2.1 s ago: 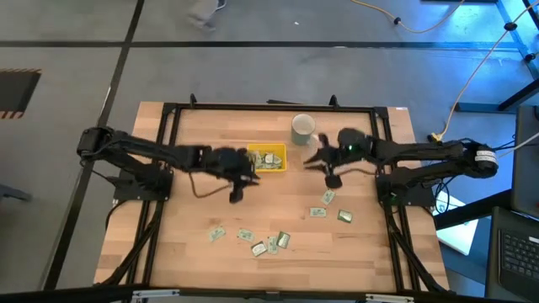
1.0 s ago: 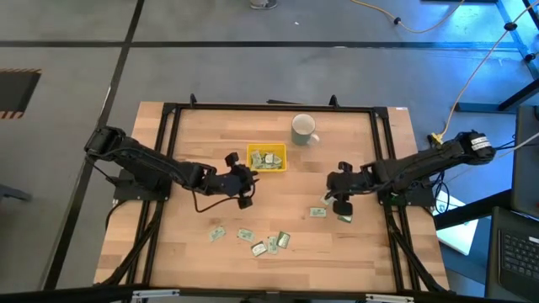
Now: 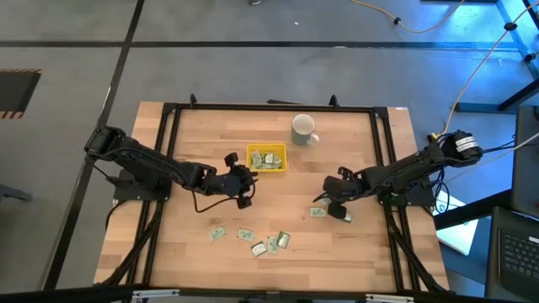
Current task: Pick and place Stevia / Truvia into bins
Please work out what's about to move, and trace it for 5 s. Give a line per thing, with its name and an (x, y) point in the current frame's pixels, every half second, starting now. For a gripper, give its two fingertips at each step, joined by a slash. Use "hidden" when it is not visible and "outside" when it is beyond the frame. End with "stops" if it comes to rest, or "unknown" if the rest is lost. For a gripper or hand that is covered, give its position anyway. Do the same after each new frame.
green sweetener packet: (328, 196) (328, 196) hidden hidden hidden hidden (291, 176) (283, 166) (277, 160) stops
robot's right gripper: (331, 196)/(331, 195) (328, 194)/(328, 194) (320, 194)/(320, 194) (324, 198)/(325, 193) (324, 198)/(325, 194) (324, 196)/(324, 196) (305, 187)/(305, 187) (282, 157)/(282, 157) (277, 160)/(277, 159) (276, 161)/(277, 157) (296, 192)/(296, 186)

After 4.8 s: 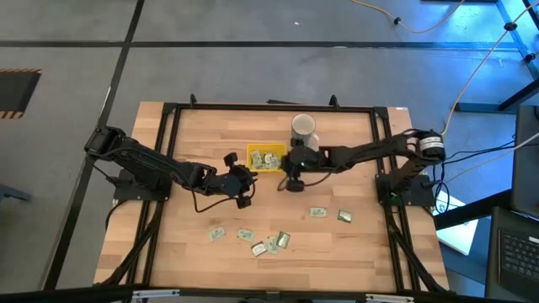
green sweetener packet: (318, 212) hidden (318, 212) (318, 212) (318, 211) (302, 203) (281, 174) (273, 160) stops
robot's right gripper: (280, 168)/(280, 163) (311, 213)/(310, 207) (314, 211)/(313, 206) (317, 213)/(316, 208) (317, 211)/(317, 209) (300, 206)/(299, 206) (275, 164)/(275, 163) (271, 161)/(271, 161) (272, 161)/(273, 156) (315, 195)/(315, 190) (347, 215)/(349, 210)

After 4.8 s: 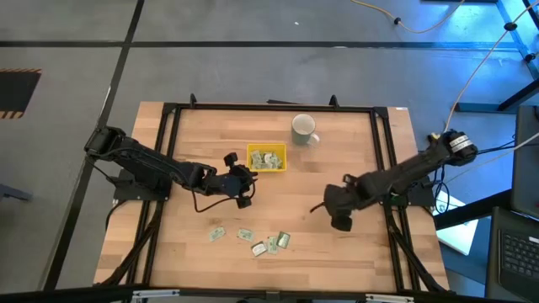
green and white sweetener packet: (344, 216) hidden hidden hidden (290, 183) (279, 158) (273, 154) stops
robot's left gripper: (256, 174)/(257, 179) (256, 174)/(257, 179) (256, 174)/(257, 179) (256, 174)/(257, 179) (256, 174)/(258, 179) (257, 174)/(258, 178) (257, 173)/(258, 178) (257, 174)/(258, 178) (257, 176)/(258, 180) (257, 197)/(257, 202) (232, 219)/(232, 223)
robot's right gripper: (337, 209)/(338, 204) (347, 216)/(349, 212) (349, 215)/(350, 213) (339, 216)/(340, 216) (297, 192)/(297, 192) (279, 151)/(279, 150) (273, 156)/(273, 156) (274, 160)/(275, 156) (293, 175)/(294, 169) (306, 191)/(306, 184) (307, 191)/(306, 184)

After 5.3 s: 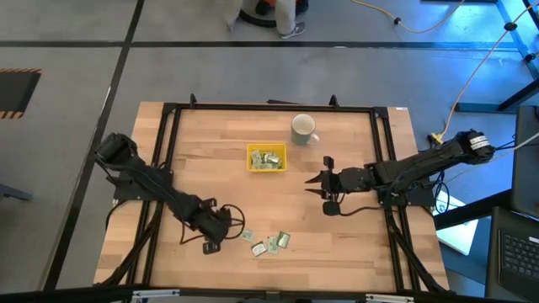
robot's left gripper: (220, 228)/(220, 233) (217, 230)/(217, 233) (231, 230)/(231, 231) (271, 173)/(271, 173) (266, 153)/(266, 153) (263, 156)/(263, 156) (262, 155)/(263, 157) (262, 182)/(262, 186) (249, 225)/(247, 230) (245, 229)/(244, 233) (241, 231)/(241, 233)

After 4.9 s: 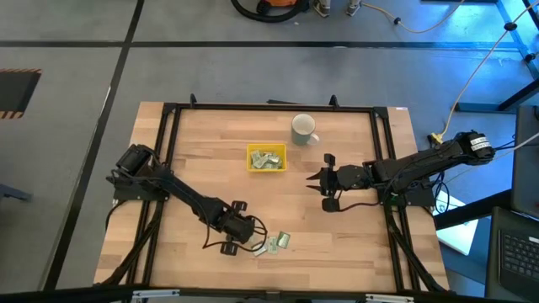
green sweetener packet: (247, 236) (257, 225) (270, 198) (272, 169) (271, 160) stops
robot's left gripper: (242, 230)/(241, 233) (244, 230)/(244, 231) (277, 179)/(277, 180) (271, 158)/(271, 158) (267, 160)/(267, 161) (273, 169)/(273, 174) (274, 198)/(273, 203) stops
robot's right gripper: (307, 186)/(307, 180) (307, 186)/(307, 180) (307, 186)/(307, 180) (307, 186)/(307, 180) (307, 187)/(307, 180) (305, 192)/(304, 185) (293, 222)/(291, 216) (285, 234)/(283, 228) (284, 237)/(281, 231) (284, 240)/(281, 235) (284, 237)/(284, 237)

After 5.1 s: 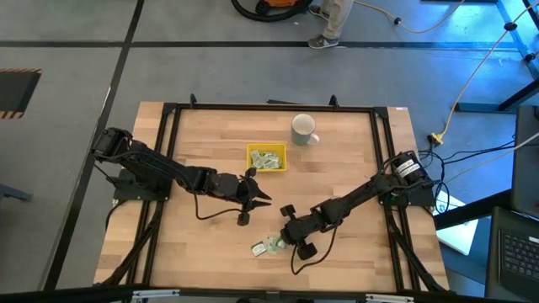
green and white sweetener packet: (283, 242) (281, 222) (276, 183) (273, 166) stops
robot's left gripper: (272, 200)/(271, 204) (271, 200)/(271, 204) (267, 208)/(266, 212) (266, 209)/(265, 213) (266, 209)/(265, 213) (266, 209)/(265, 213) (262, 216)/(261, 221) (264, 234)/(262, 239) (262, 241)/(260, 247) (261, 241)/(260, 245) (260, 239)/(260, 239)
robot's right gripper: (284, 237)/(284, 237) (284, 225)/(284, 225) (277, 176)/(277, 176) (273, 163)/(273, 162) (274, 164)/(274, 163) (277, 163)/(278, 158) (291, 196)/(290, 191) (296, 195)/(296, 189) stops

